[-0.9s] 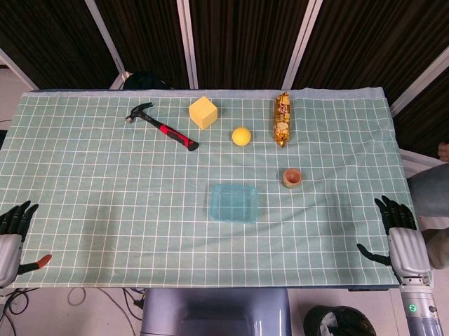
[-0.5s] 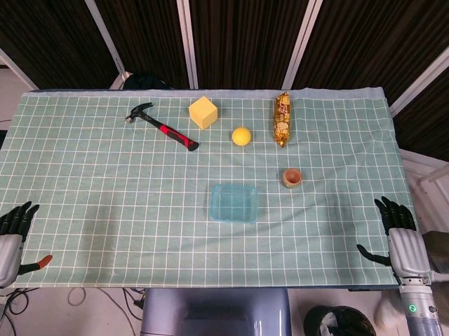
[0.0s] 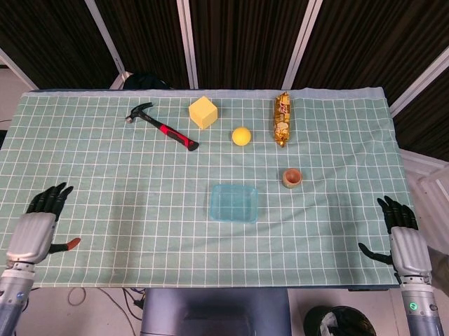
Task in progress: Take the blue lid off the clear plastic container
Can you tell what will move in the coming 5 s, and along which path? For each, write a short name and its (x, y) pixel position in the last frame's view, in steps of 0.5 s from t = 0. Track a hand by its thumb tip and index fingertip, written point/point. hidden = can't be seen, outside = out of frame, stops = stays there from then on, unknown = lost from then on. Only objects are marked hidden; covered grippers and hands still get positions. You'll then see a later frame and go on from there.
translucent blue lid: (234, 204) (234, 204) (234, 204) (234, 204) (240, 202) (232, 204) (216, 211) (220, 219) (224, 228) (226, 232) (226, 233)
clear plastic container: (234, 204) (234, 204) (234, 204) (234, 204) (240, 203) (232, 205) (216, 212) (220, 220) (224, 228) (226, 232) (226, 233)
left robot hand: (80, 239)/(73, 187) (145, 218)/(149, 167) (191, 222)/(200, 175) (218, 224)/(230, 180) (233, 223)/(244, 181) (224, 223)/(239, 183) (203, 229)/(222, 190) (205, 237)/(228, 200) (208, 244)/(233, 208) (210, 247)/(236, 211) (210, 249)/(236, 213)
right robot hand: (358, 244)/(377, 199) (359, 242)/(380, 198) (359, 242)/(381, 199) (359, 242)/(381, 199) (359, 242)/(380, 199) (350, 244)/(368, 200) (316, 248)/(326, 201) (260, 262)/(263, 215) (245, 261)/(251, 215) (236, 262)/(243, 216) (234, 259)/(242, 214)

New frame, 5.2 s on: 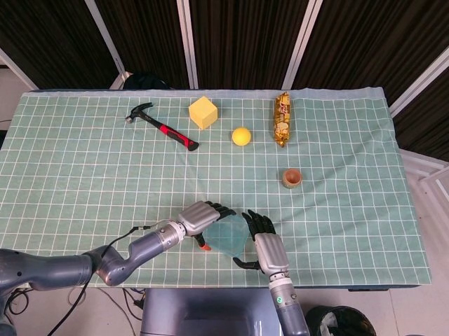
translucent blue lid: (227, 233) (227, 232) (226, 231) (226, 229) (226, 229) (227, 232) (228, 231) (229, 229) (232, 225) stops
clear plastic container: (226, 234) (227, 233) (226, 232) (225, 230) (225, 231) (226, 232) (226, 232) (225, 231) (222, 230) (217, 228) (206, 229)
left robot hand: (210, 249)/(236, 213) (209, 248)/(235, 212) (209, 248)/(235, 212) (210, 247)/(233, 210) (209, 248)/(233, 211) (211, 250)/(235, 213) (211, 248)/(236, 210) (210, 244)/(236, 205) (210, 242)/(235, 202) (202, 234)/(227, 192) (186, 223)/(208, 179)
right robot hand: (234, 258)/(242, 213) (232, 255)/(243, 208) (231, 252)/(246, 207) (232, 250)/(245, 204) (231, 249)/(245, 203) (232, 245)/(243, 207) (231, 243)/(238, 225) (231, 243)/(237, 229) (234, 242)/(239, 235) (233, 238)/(239, 238) (234, 234)/(241, 234)

